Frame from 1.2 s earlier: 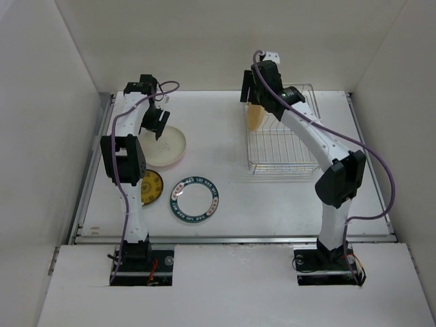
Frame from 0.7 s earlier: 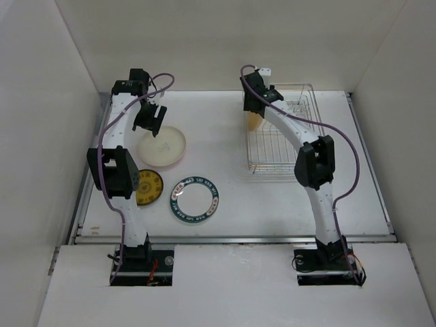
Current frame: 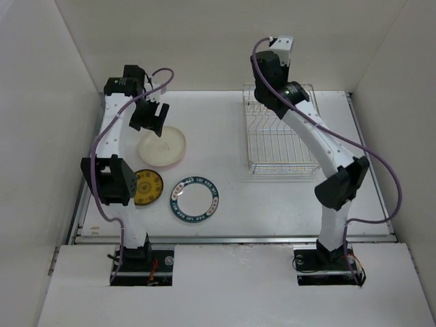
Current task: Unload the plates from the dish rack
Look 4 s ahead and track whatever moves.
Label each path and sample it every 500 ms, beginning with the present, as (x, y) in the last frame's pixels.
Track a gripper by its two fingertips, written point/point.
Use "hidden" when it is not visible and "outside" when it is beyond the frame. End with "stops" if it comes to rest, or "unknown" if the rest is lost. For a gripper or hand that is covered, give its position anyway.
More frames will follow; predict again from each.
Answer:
tan plate: hidden (185, 128) (173, 143) (168, 141) (163, 145) stops
robot's left gripper: (142, 130)/(161, 135) (154, 124)/(174, 131) (164, 140)/(167, 141) (132, 132)/(135, 132) (142, 148)/(150, 146) (132, 151)/(149, 151) (112, 131)/(137, 131) (58, 155)/(88, 149) (63, 169)/(93, 162)
robot's right gripper: (279, 77)/(283, 78) (193, 124)/(195, 124) (187, 139)/(188, 139) (192, 127)/(198, 127) (198, 127)/(205, 126) (203, 128)/(210, 126) (242, 117)/(263, 117) (305, 137)/(331, 147) (314, 148)/(339, 159)

